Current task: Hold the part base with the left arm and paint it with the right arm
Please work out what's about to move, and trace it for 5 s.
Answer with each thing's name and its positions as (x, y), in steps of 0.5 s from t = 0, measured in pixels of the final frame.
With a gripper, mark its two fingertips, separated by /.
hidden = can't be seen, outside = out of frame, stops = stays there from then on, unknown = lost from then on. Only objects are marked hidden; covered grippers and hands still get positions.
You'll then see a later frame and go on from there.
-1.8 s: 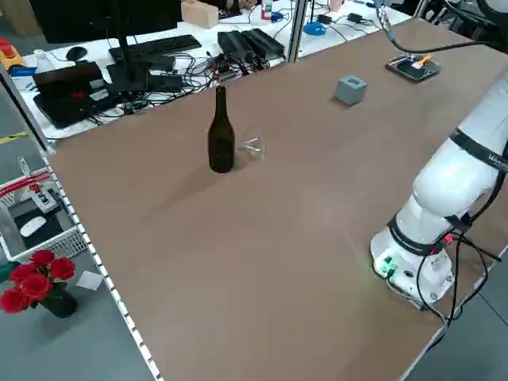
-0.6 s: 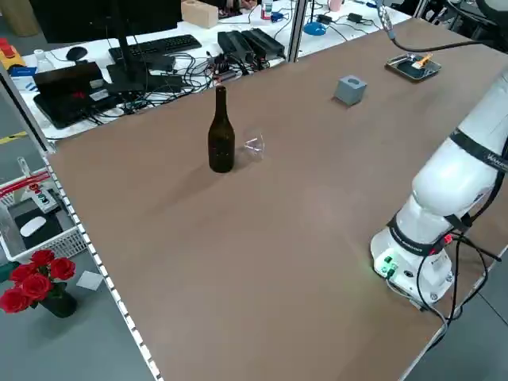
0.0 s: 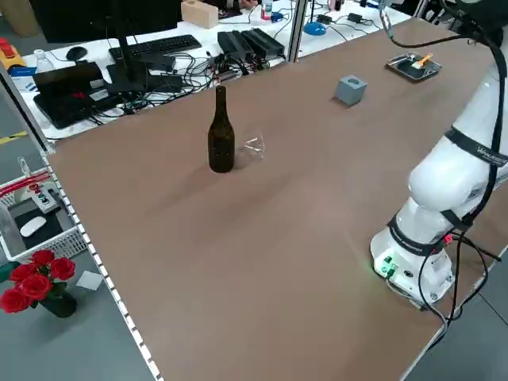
left gripper: outside outside (375, 55)/(396, 52) (375, 58)/(396, 56) (373, 60)/(394, 58) (371, 63)/(391, 61) (363, 67)/(383, 65) (354, 73)/(373, 71) (351, 77)/(367, 74) (347, 81)/(362, 78) (347, 84)/(359, 80)

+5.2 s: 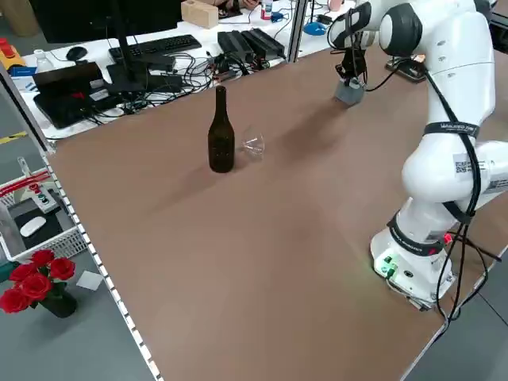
small orange-handled paintbrush: (422, 61) (421, 61) (421, 61) (417, 62) (413, 62) (410, 63) (406, 64) hidden hidden hidden hidden
right gripper: (425, 54)/(431, 60) (425, 55)/(430, 60) (425, 56)/(429, 60) (421, 56)/(425, 60) (417, 57)/(421, 61) (414, 58)/(418, 62) (410, 59)/(414, 63) (405, 54)/(409, 58) (401, 47)/(405, 51) (395, 44)/(399, 48) (388, 43)/(392, 47)

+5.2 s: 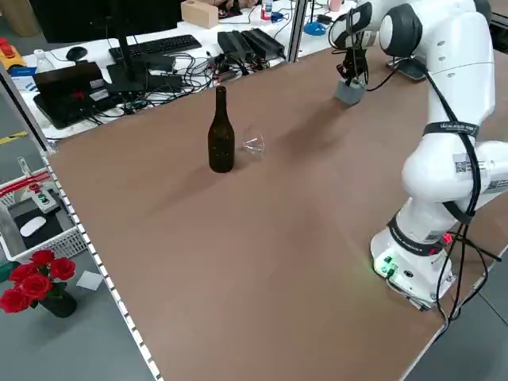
small orange-handled paintbrush: hidden (372, 52) (370, 53) (368, 62) (367, 71) (368, 79) (369, 85) (370, 84) (371, 83) (370, 74) (369, 62)
right gripper: (386, 42)/(390, 46) (378, 45)/(381, 49) (375, 47)/(379, 51) (373, 55)/(377, 59) (371, 63)/(375, 67) (372, 72)/(376, 76) (374, 78)/(378, 82) (375, 78)/(379, 82) (375, 77)/(379, 81) (375, 67)/(379, 71) (374, 56)/(378, 60)

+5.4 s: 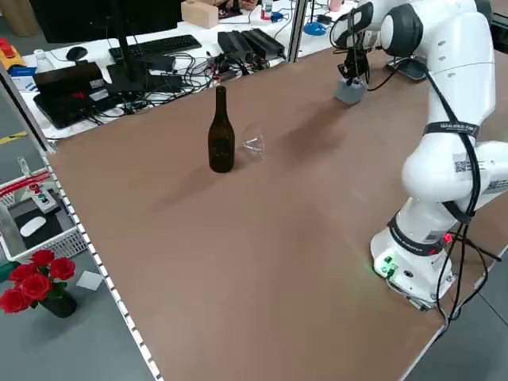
small orange-handled paintbrush: (368, 52) hidden hidden hidden hidden (424, 61) stops
right gripper: (374, 46)/(377, 50) (387, 42)/(390, 46) (399, 38)/(403, 42) (409, 43)/(413, 47) (418, 48)/(422, 52) (428, 53)/(432, 56) outside outside outside outside outside

